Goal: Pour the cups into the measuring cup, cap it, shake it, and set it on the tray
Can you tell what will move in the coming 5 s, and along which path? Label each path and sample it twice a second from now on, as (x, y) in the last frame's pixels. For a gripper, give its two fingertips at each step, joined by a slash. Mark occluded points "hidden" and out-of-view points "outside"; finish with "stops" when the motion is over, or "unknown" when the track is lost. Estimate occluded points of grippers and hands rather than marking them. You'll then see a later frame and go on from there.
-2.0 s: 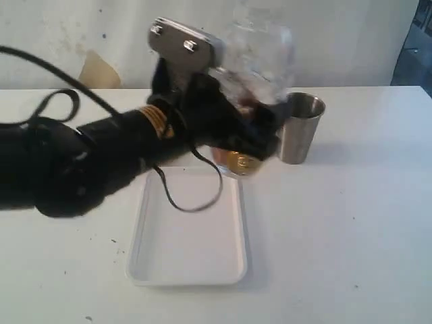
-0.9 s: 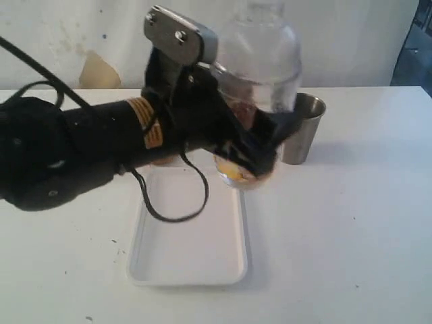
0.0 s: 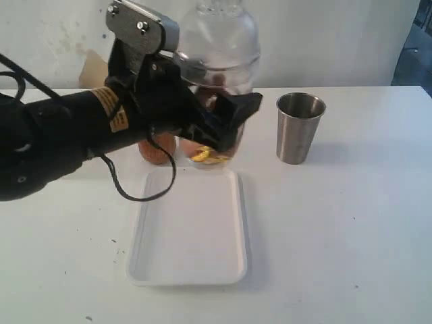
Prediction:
clear plastic shaker: (216, 80) (95, 49) (61, 62) (28, 76) (9, 78) (10, 68) (11, 70) (11, 73) stops
robot's left gripper: (211, 71)/(259, 100) (87, 6)/(143, 36) outside outside outside/(2, 107) outside outside outside outside outside outside

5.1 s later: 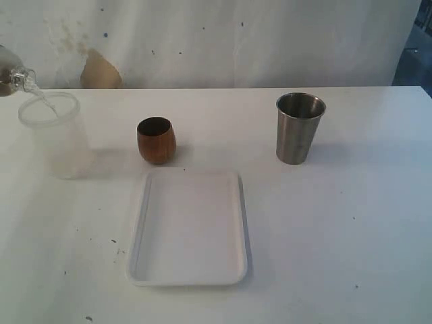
clear plastic shaker: (12, 74) (12, 71) (11, 67) (10, 62) (8, 49) (6, 36) hidden hidden hidden hidden hidden

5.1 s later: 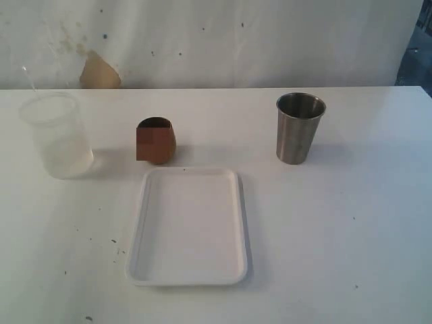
clear plastic shaker: hidden hidden (14, 50) (13, 47) (13, 29) (8, 34) (57, 40) (134, 75) (183, 144) (190, 163) (194, 175)
robot's left gripper: outside outside outside outside outside outside outside (153, 68)/(191, 85) (187, 132)/(221, 157) (191, 146)/(224, 173) (187, 138)/(227, 170)

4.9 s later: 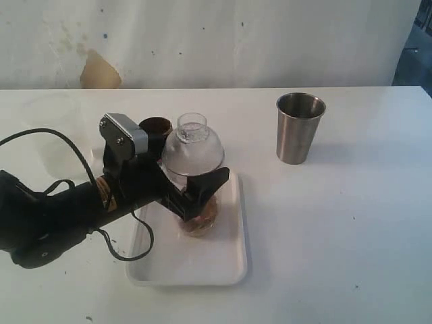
robot's left gripper: (187, 139)/(227, 171) (174, 97)/(221, 127) outside outside outside outside outside outside outside stops

